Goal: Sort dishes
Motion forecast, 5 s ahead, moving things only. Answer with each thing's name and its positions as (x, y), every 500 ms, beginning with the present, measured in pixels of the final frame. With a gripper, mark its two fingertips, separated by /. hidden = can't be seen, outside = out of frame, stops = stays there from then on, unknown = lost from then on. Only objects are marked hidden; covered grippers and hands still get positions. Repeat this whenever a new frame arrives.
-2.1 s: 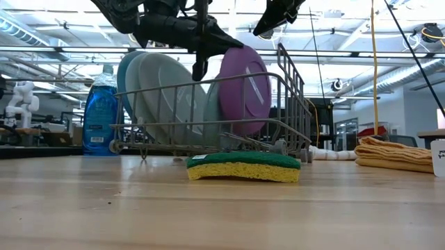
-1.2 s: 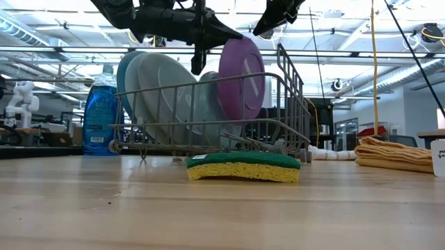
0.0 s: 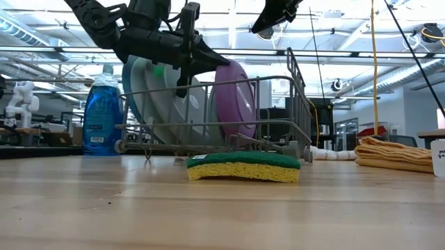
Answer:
purple plate: (235, 103) (234, 108) (226, 102) (219, 96) (227, 104) (233, 109) stops
robot's left gripper: (228, 66)/(229, 65) (228, 71)/(231, 56) (228, 68)/(232, 44) (223, 57)/(227, 35) (219, 62)/(225, 41) (220, 56)/(225, 35) (211, 20)/outside outside outside outside outside
robot's right gripper: (252, 32)/(252, 32) (250, 34)/(250, 34) (251, 34)/(251, 34) (251, 35)/(251, 35) (250, 33)/(250, 33) (236, 63)/(236, 64) (242, 44)/(240, 46) (284, 46)/(279, 49) outside/(410, 20) outside outside

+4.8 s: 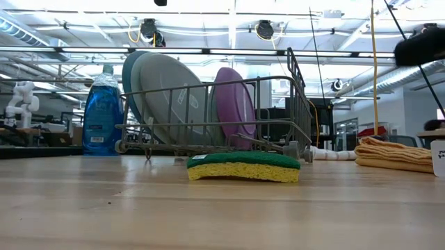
pink plate: hidden hidden hidden hidden (414, 52) hidden hidden hidden (309, 8) (302, 9) (301, 3)
robot's right gripper: outside outside outside outside (353, 32)/(353, 32) outside outside outside (255, 14)/(255, 14) (247, 16)/(247, 16) (252, 8)/(252, 8)

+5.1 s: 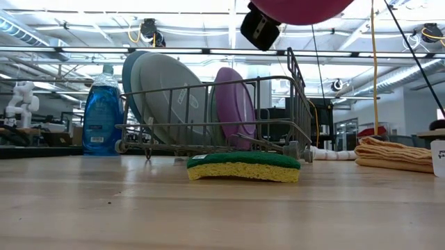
pink plate: (301, 1) (308, 2) (293, 0) (268, 1) (252, 3) (236, 6) (219, 17) (202, 42) (202, 61) (194, 81) (201, 88)
robot's left gripper: outside outside outside outside outside outside outside (196, 10)/(196, 9) (194, 30)/(195, 29) (189, 50)/(189, 49) (198, 57)/(199, 56)
robot's right gripper: (251, 2)/(251, 3) (252, 4)/(252, 4) outside outside outside outside outside outside outside outside outside

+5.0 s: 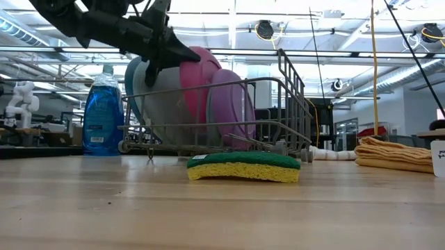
pink plate: (202, 88) (204, 86) (200, 91) (196, 97) (195, 100) (194, 106) (193, 110) stops
robot's left gripper: (199, 58)/(199, 58) (204, 53)/(204, 53) (197, 70)/(197, 69) (196, 75)/(197, 74) (195, 76)/(199, 71) (195, 55)/(201, 46) (185, 38)/(189, 27) (184, 37)/(186, 24) (168, 26)/(172, 13) (154, 15)/(154, 14) (138, 2)/(138, 2)

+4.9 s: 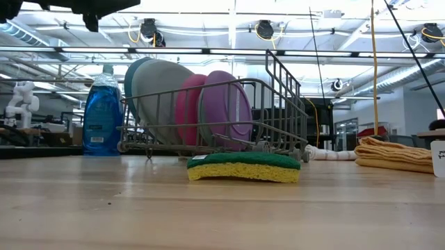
robot's left gripper: outside (132, 4)/(132, 4) (129, 12)/(129, 11) (122, 30)/(122, 30) (109, 34)/(109, 34) (106, 53)/(106, 53) (107, 59)/(106, 59) stops
robot's right gripper: outside (350, 15)/(350, 15) (361, 21)/(361, 21) (365, 31)/(365, 31) (362, 39)/(362, 39) (361, 47)/(361, 47) (361, 50)/(361, 50) (355, 57)/(355, 57) stops

